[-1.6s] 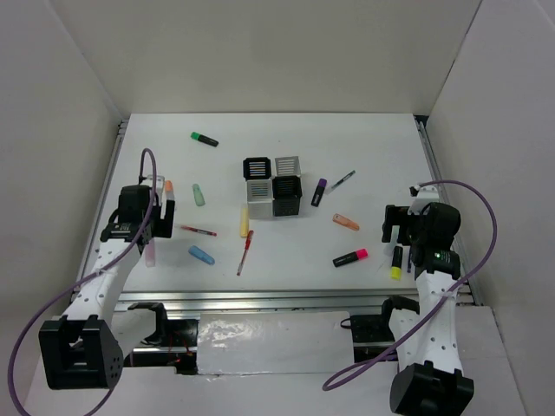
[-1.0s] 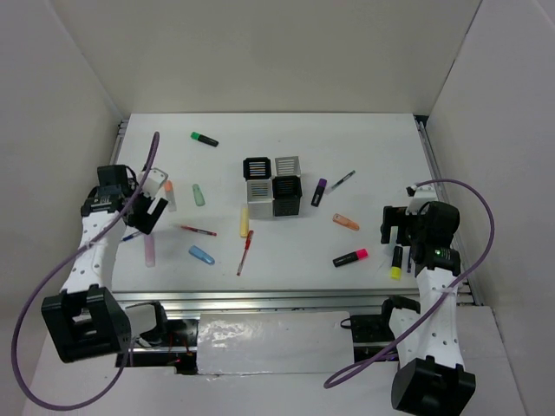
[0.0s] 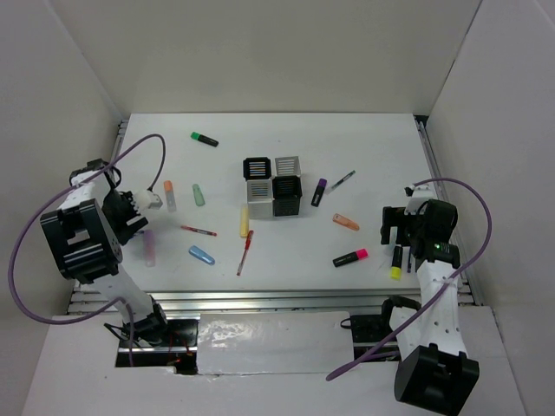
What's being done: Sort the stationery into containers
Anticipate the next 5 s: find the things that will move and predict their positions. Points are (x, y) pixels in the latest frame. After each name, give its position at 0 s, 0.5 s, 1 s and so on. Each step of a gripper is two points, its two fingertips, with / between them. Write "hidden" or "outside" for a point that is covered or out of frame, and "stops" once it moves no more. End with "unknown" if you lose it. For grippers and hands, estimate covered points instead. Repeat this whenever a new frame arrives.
blue pen: (127, 237) hidden hidden (132, 218) (163, 156) (241, 143) (258, 151) (256, 163) (255, 168) stops
robot's left gripper: (116, 226)/(125, 243) (121, 232)/(127, 245) (126, 232)/(128, 238) (132, 223)/(133, 224) (160, 145)/(161, 146) (245, 137)/(246, 138) (262, 144)/(263, 145) (262, 150)/(264, 153) (258, 156)/(265, 164) (252, 131)/(259, 142) (243, 142)/(251, 153)
robot's right gripper: (382, 230)/(411, 229) (384, 231)/(413, 230) (384, 231)/(413, 230) (385, 230)/(413, 230) (384, 230)/(413, 229) (384, 230)/(413, 230) (384, 231)/(413, 230) (384, 231)/(413, 230) (389, 230)/(418, 231) (405, 228)/(433, 231) (410, 244)/(424, 244)

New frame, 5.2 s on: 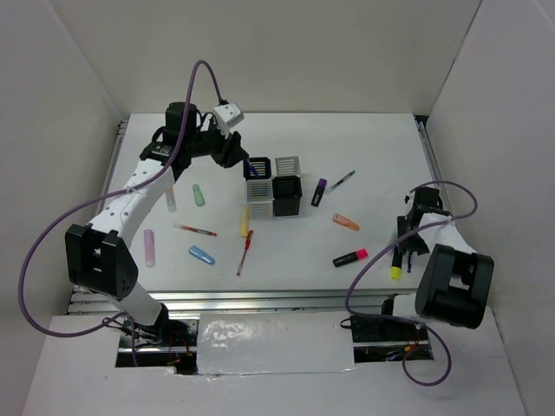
dark blue pen with clear cap: (409, 257) (410, 255) (411, 254) (408, 248) (388, 222) (332, 155) (288, 121) (262, 133) (258, 149) (253, 160) (251, 167)
robot's left gripper: (241, 144)/(249, 154) (239, 154)/(247, 165) (236, 154)/(244, 165) (228, 155)/(236, 165) (221, 151)/(231, 162) (203, 150)/(219, 161) (177, 153)/(200, 164) (171, 162)/(196, 173) (171, 164)/(194, 173) (174, 170)/(197, 180) (215, 210)/(229, 219)
robot's right gripper: (405, 253)/(418, 253) (406, 250)/(418, 251) (411, 244)/(417, 244) (412, 243)/(414, 243) (406, 218)/(408, 218) (369, 126)/(371, 126) (273, 109)/(274, 108) (260, 125)/(261, 124) (255, 141)/(256, 140) (245, 156)/(264, 151) (306, 122)/(326, 121)

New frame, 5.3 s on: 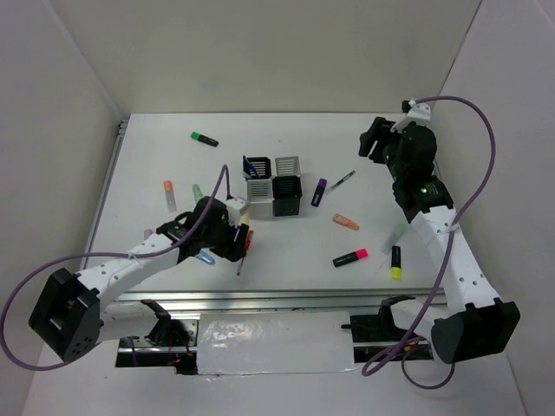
red pen with red cap: (245, 253) (245, 253) (245, 255) (251, 220) (255, 166) (254, 127) (264, 135) (264, 149) (264, 162) stops
robot's left gripper: (232, 245)/(245, 252) (241, 247)/(253, 252) (251, 238)/(258, 241) (266, 235)/(268, 237) (253, 137)/(256, 139) (258, 113)/(260, 115) (265, 122)/(268, 123) (264, 137)/(267, 138) (256, 144)/(268, 148) (232, 102)/(249, 116) (219, 124)/(229, 134)
robot's right gripper: (362, 135)/(383, 138) (373, 142)/(392, 147) (377, 145)/(394, 150) (376, 150)/(390, 154) (368, 161)/(376, 163) (361, 167)/(368, 169) (358, 166)/(366, 168) (355, 168)/(366, 170) (353, 163)/(371, 162) (352, 155)/(358, 144) (341, 187)/(342, 177)

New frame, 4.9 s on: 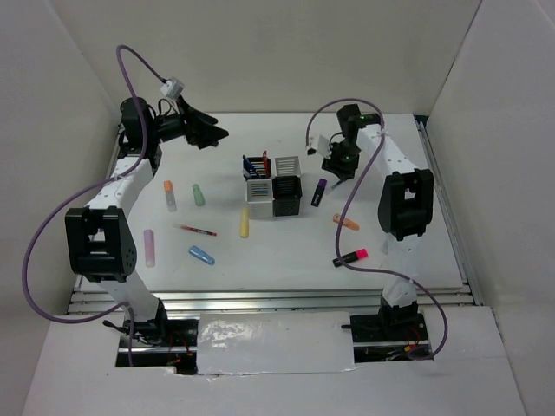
dark green pen with clear cap: (341, 182) (341, 182) (341, 182) (341, 182) (342, 183) (344, 185) (349, 191) (350, 200) stops
robot's left gripper: (218, 121)/(228, 131) (219, 127)/(228, 137) (215, 130)/(224, 139) (215, 132)/(224, 141) (215, 133)/(224, 141) (215, 135)/(224, 142) (212, 133)/(222, 141) (210, 136)/(220, 144) stops
robot's right gripper: (342, 181)/(343, 170) (340, 187)/(340, 176) (335, 184)/(333, 173) (331, 172)/(333, 163) (335, 176)/(338, 172) (342, 182)/(346, 178) (355, 187)/(359, 185) (348, 196)/(357, 188) (331, 200)/(337, 192) (338, 203)/(342, 197) (344, 202)/(346, 199)

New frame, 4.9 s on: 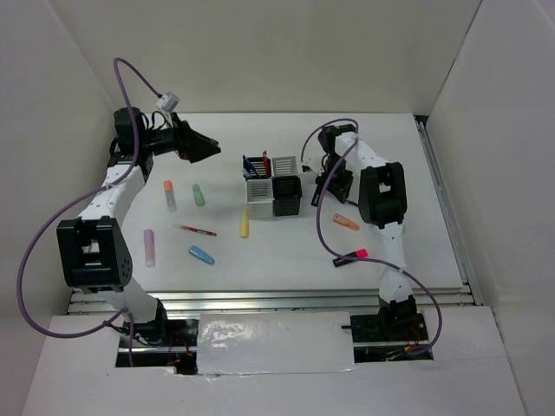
dark green pen with clear cap: (351, 203) (354, 196) (334, 141) (257, 119) (244, 141) (251, 158) (249, 167) stops
robot's left gripper: (210, 140)/(220, 148) (208, 141)/(219, 148) (180, 140)/(197, 147) (167, 167)/(186, 172) (164, 173)/(184, 180) (167, 184)/(185, 191) (169, 197)/(185, 205) (162, 225)/(180, 217) (173, 228)/(186, 220) (173, 229)/(186, 222) (184, 228)/(190, 224)
robot's right gripper: (343, 203)/(345, 199) (350, 194)/(351, 193) (332, 113)/(334, 112) (249, 109)/(250, 108) (241, 133)/(242, 132) (249, 152)/(250, 151) (244, 157)/(259, 148) (260, 144)/(276, 135) (270, 150)/(286, 142) (275, 150)/(291, 142) (277, 151)/(292, 143)

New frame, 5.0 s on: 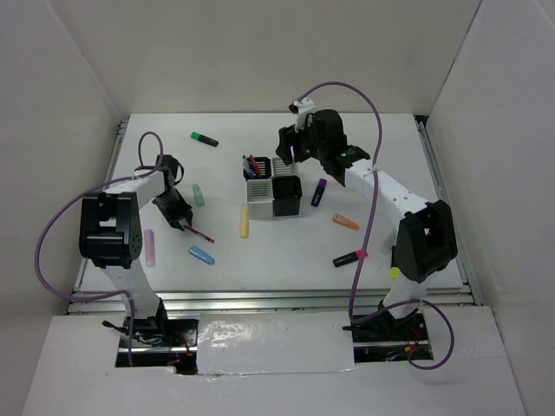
red pen with clear cap: (196, 231) (207, 225) (208, 215) (220, 152) (253, 146) (260, 159) (254, 167) stops
robot's left gripper: (183, 229)/(190, 225) (201, 219)/(203, 218) (204, 208)/(205, 207) (218, 139)/(220, 139) (253, 135)/(255, 136) (257, 145)/(266, 148) (228, 125)/(247, 130) (181, 129)/(206, 132) (170, 147)/(196, 147) (169, 157)/(193, 155) (165, 157)/(189, 154)
robot's right gripper: (277, 151)/(292, 143) (278, 151)/(293, 143) (280, 153)/(295, 145) (297, 142)/(314, 137) (318, 154)/(335, 152) (323, 159)/(341, 157) (326, 165)/(345, 165) (310, 178)/(328, 180) (310, 185)/(325, 187) (316, 186)/(328, 188) (317, 185)/(324, 185)

